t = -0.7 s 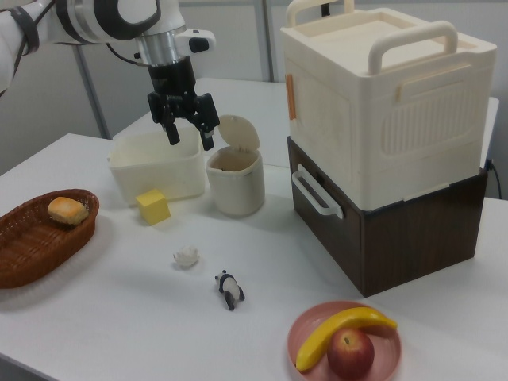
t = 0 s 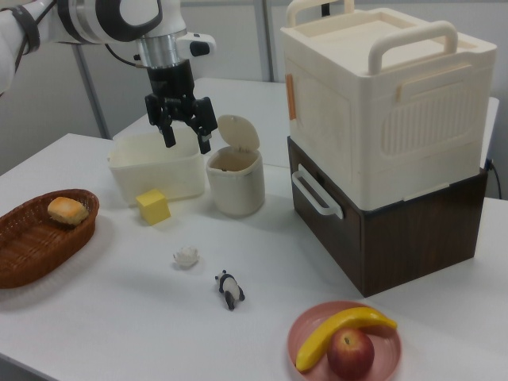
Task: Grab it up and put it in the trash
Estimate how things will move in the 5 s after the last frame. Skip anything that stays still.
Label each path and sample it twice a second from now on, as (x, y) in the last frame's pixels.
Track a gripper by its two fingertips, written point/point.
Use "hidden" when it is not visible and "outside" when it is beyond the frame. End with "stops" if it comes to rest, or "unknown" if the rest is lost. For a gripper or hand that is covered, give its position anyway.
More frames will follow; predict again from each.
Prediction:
crumpled white paper ball: (186, 256) (186, 256) (186, 256) (186, 256) (186, 256) (186, 256) (186, 256) (186, 256) (186, 256) (186, 256) (191, 234)
gripper: (205, 152)/(173, 146) (203, 151)/(171, 145) (203, 151)/(171, 145) (207, 152)/(174, 145) (210, 153)/(176, 147) (215, 156)/(179, 150) (221, 175)/(182, 172) (231, 216)/(193, 214) (217, 241)/(181, 241) (200, 250)/(170, 250) (190, 255)/(183, 255)

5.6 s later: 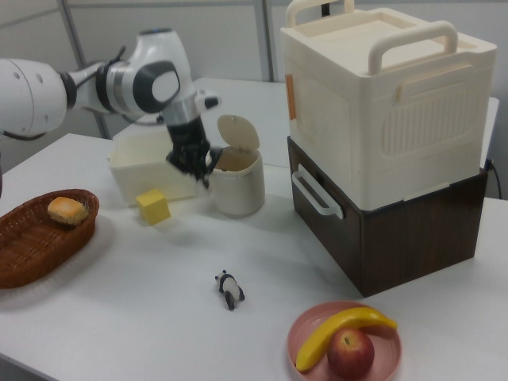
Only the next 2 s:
gripper: (207, 184)/(204, 184) (228, 147)/(224, 147) (242, 147)/(216, 144) (213, 152)/(183, 147) (195, 162)/(166, 155)

